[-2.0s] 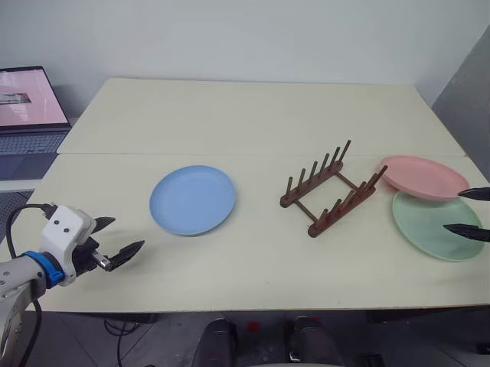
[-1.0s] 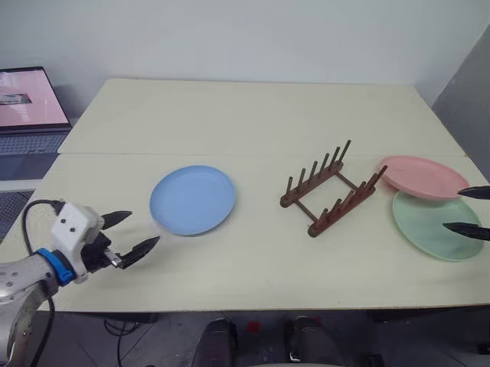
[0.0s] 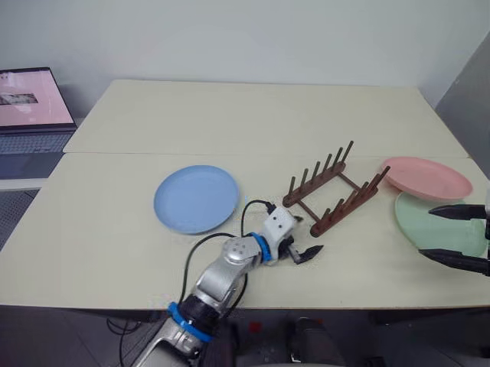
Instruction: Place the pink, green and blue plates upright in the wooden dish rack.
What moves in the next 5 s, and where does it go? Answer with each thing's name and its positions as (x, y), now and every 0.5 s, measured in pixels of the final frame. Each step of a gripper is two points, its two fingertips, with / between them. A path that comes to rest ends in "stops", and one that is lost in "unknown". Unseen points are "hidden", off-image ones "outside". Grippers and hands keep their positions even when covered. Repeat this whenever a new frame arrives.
wooden dish rack: (331, 192) (338, 191) (321, 186) (336, 202) (348, 211) (345, 210) (348, 210) (348, 207) (341, 190) (341, 185) (341, 185)
left gripper: (303, 219)/(324, 245) (318, 222)/(330, 232) (299, 216)/(305, 225) (302, 222)/(307, 234) (307, 223)/(310, 237) (298, 209)/(299, 238) (284, 253)/(285, 258) (314, 233)/(315, 237) (309, 214)/(311, 218) (305, 207)/(306, 211) (285, 186)/(294, 214)
right gripper: (428, 212)/(418, 251) (429, 212)/(418, 251) (425, 216)/(413, 254) (426, 225)/(414, 262) (426, 233)/(413, 272) (423, 233)/(410, 271) (399, 242)/(394, 260) (375, 239)/(373, 242) (369, 216)/(367, 219) (365, 213)/(363, 216) (412, 177)/(397, 207)

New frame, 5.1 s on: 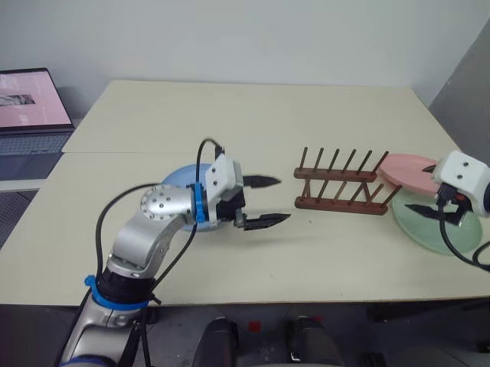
pink plate: (420, 174) (422, 172) (427, 154) (435, 100) (411, 128) (406, 147) (400, 165) (398, 164) stops
green plate: (435, 217) (435, 217) (435, 217) (435, 217) (436, 218) (439, 219) (443, 221) (440, 219) (438, 218) (457, 170) (441, 78)
left gripper: (281, 181)/(291, 215) (309, 174)/(317, 214) (313, 171)/(320, 212) (302, 162)/(311, 203) (307, 163)/(315, 206) (314, 169)/(321, 213) (322, 174)/(326, 220) (321, 190)/(319, 239) (322, 195)/(317, 249) (313, 186)/(311, 237) (294, 169)/(297, 217)
right gripper: (422, 170)/(404, 205) (419, 173)/(409, 195) (422, 164)/(420, 171) (435, 121)/(432, 124) (415, 134)/(416, 140) (432, 142)/(431, 146) (448, 149)/(445, 152) (444, 205)/(418, 219) (418, 226)/(402, 239) (440, 193)/(437, 196) (437, 106)/(437, 109)

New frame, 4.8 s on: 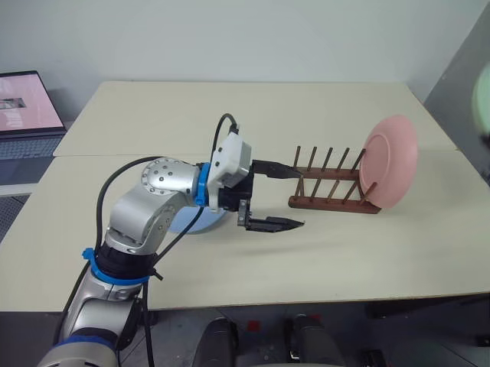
green plate: (487, 100) (373, 46) (362, 107) (356, 138) (358, 150) (357, 156) stops
blue plate: (194, 199) (194, 199) (194, 199) (194, 199) (194, 199) (194, 199) (194, 199) (197, 196) (225, 153) (236, 139) (235, 141)
left gripper: (303, 174)/(305, 223) (280, 162)/(285, 207) (284, 165)/(288, 211) (286, 165)/(291, 212) (259, 170)/(269, 207) (184, 181)/(207, 194) (152, 207)/(174, 197) (170, 213)/(174, 202) (191, 166)/(190, 157) (198, 150)/(197, 142) (198, 151)/(196, 143)
right gripper: (483, 135)/(481, 138) (369, 61)/(371, 66) (364, 107)/(365, 111) (360, 129)/(362, 134) (350, 132)/(350, 144) (321, 139)/(319, 173) (300, 147)/(299, 193) (298, 152)/(298, 197) (276, 164)/(279, 206) (256, 161)/(261, 187) (251, 171)/(254, 180)

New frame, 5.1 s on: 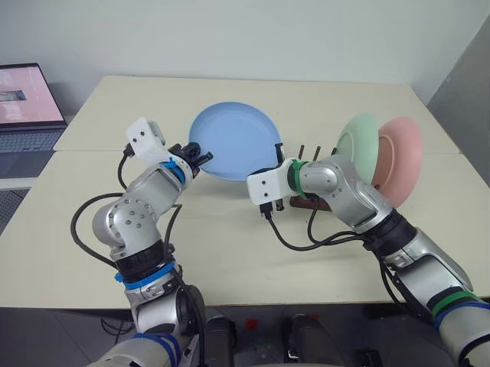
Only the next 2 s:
blue plate: (235, 141) (241, 93) (299, 89) (306, 118) (314, 146)
left gripper: (198, 151)/(196, 143) (183, 130)/(208, 154) (238, 150)/(250, 191) (237, 150)/(247, 192) (236, 150)/(243, 193)
right gripper: (250, 174)/(253, 179) (252, 132)/(245, 140) (292, 106)/(293, 110) (301, 122)/(302, 127) (310, 138)/(311, 143)

